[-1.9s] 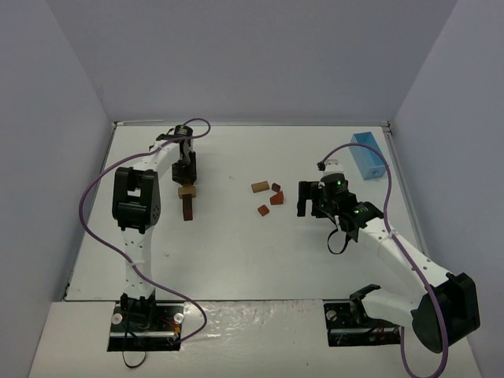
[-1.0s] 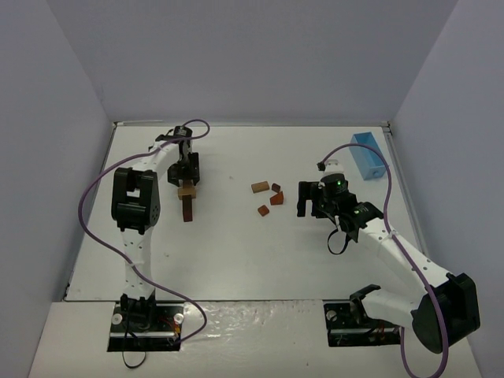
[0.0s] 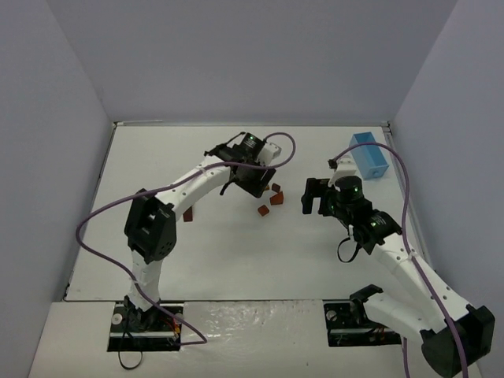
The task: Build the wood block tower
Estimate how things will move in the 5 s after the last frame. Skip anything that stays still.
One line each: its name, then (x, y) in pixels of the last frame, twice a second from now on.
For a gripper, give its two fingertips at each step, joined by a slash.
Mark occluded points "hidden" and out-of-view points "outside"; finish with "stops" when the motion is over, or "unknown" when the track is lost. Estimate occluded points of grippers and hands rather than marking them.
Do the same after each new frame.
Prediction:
reddish-brown wooden cube: (263, 210) (263, 210) (263, 210) (262, 210) (251, 195) (204, 172) (189, 177) (187, 178) stops
left gripper: (257, 196)/(268, 185) (262, 207)/(275, 196) (265, 210)/(274, 204) (261, 208)/(269, 209) (247, 192)/(256, 196) (198, 172)/(209, 172) (183, 176)/(194, 175) (182, 177)/(193, 176) (182, 179)/(193, 178) stops

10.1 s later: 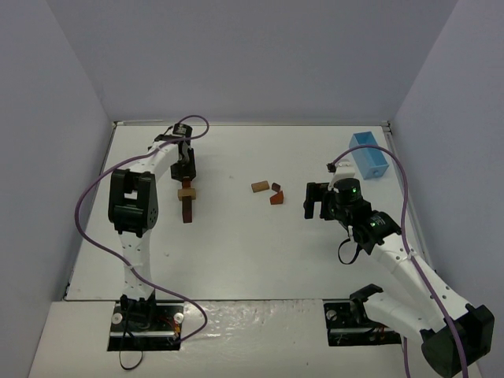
left gripper: (181, 180)/(192, 180) (181, 180)/(192, 180) (180, 180)/(191, 180) (180, 181)/(191, 180) (180, 182)/(191, 181) (180, 183)/(191, 182) (179, 183)/(192, 182) (177, 182)/(192, 181) (173, 179)/(190, 177) (167, 177)/(183, 175) (161, 203)/(180, 202)
right gripper: (308, 218)/(324, 219) (308, 218)/(324, 219) (308, 218)/(324, 219) (308, 218)/(324, 219) (308, 218)/(324, 219) (308, 218)/(324, 219) (308, 218)/(324, 219) (308, 218)/(324, 219) (299, 212)/(315, 211) (278, 195)/(292, 192) (247, 196)/(261, 191)

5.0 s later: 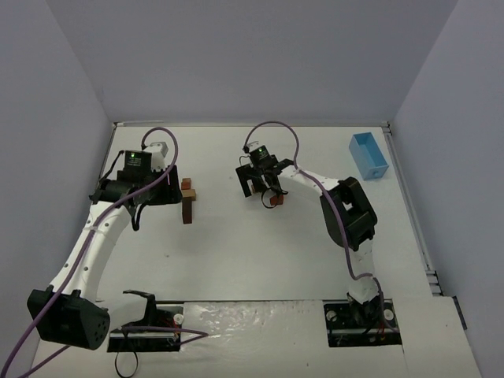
tan rectangular wooden block: (260, 187) (260, 188) (247, 201) (232, 216) (227, 221) (227, 221) (227, 221) (227, 221) (229, 221) (233, 221) (234, 220)
left gripper: (161, 203)/(180, 202) (161, 208)/(180, 206) (169, 209)/(188, 205) (177, 211)/(197, 205) (196, 216)/(221, 209) (212, 222)/(239, 215) (214, 223)/(239, 217) (217, 223)/(238, 218) (219, 222)/(238, 217) (217, 223)/(238, 219) (220, 217)/(244, 212)
right gripper: (247, 196)/(261, 191) (250, 192)/(267, 187) (249, 198)/(266, 196) (248, 205)/(265, 204) (274, 208)/(291, 209) (299, 211)/(315, 213) (302, 217)/(319, 219) (303, 219)/(319, 221) stops

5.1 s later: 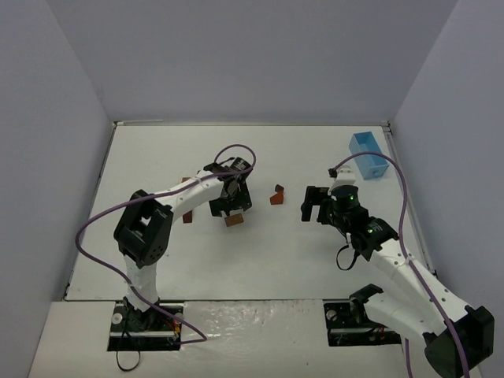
tan rectangular wooden block: (234, 220) (234, 220) (234, 220) (214, 198) (191, 170) (188, 174) stops
left gripper: (220, 216)/(246, 210) (221, 221)/(245, 215) (223, 221)/(244, 217) (204, 198)/(225, 195) (180, 170)/(201, 168) (177, 173)/(197, 172) stops
right gripper: (306, 220)/(322, 223) (306, 221)/(323, 224) (306, 222)/(323, 224) (304, 221)/(321, 223) (300, 218)/(317, 219) stops

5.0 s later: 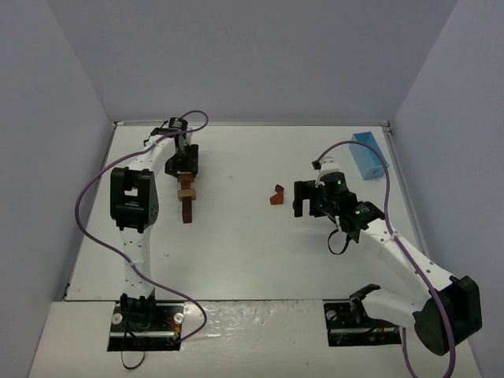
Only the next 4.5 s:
left gripper: (175, 176)/(194, 175) (174, 179)/(195, 178) (173, 178)/(196, 176) (174, 181)/(196, 178) (174, 183)/(196, 181) (172, 176)/(194, 174) (171, 166)/(189, 165) (171, 164)/(183, 164) (172, 169)/(183, 168) (171, 171)/(182, 169)

